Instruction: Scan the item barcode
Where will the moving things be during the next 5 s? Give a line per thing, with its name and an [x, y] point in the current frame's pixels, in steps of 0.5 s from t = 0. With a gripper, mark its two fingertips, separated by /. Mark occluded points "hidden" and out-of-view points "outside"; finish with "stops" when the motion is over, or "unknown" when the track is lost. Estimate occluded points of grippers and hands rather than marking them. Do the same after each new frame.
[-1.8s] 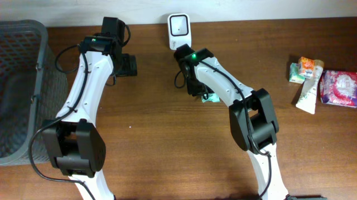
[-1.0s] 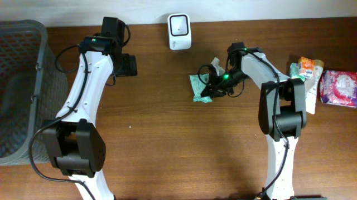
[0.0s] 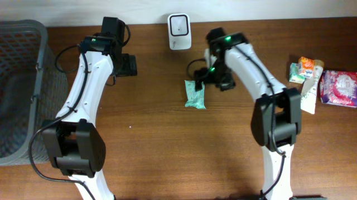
teal wipes packet: [195, 94] [195, 94] [195, 94] [196, 95] [195, 95] [194, 95] [190, 59] [200, 38] [266, 70] [284, 94] [284, 94]
robot's right gripper: [196, 92]/[217, 92] [197, 96]/[219, 94] [246, 89]/[261, 91] [187, 96]/[201, 94] [183, 81]/[184, 81] [203, 86]/[215, 86] [192, 91]/[193, 91] [181, 29]/[181, 29] [299, 71]/[302, 73] [271, 71]/[307, 79] [266, 122]/[303, 128]

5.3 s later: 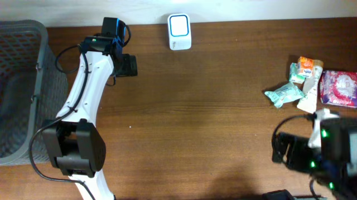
robot's left gripper: [102, 74]/[130, 71] [102, 74]/[130, 71] [102, 74]/[130, 71] [102, 74]/[130, 71] [102, 74]/[130, 71] [102, 74]/[130, 71] [102, 74]/[130, 71] [101, 82]/[129, 79] [98, 123]/[127, 120] [97, 127]/[126, 126] [89, 128]/[119, 126]
robot's right gripper: [271, 138]/[308, 145] [266, 149]/[297, 153] [265, 146]/[296, 146] [250, 118]/[279, 115] [253, 120]/[282, 119] stops

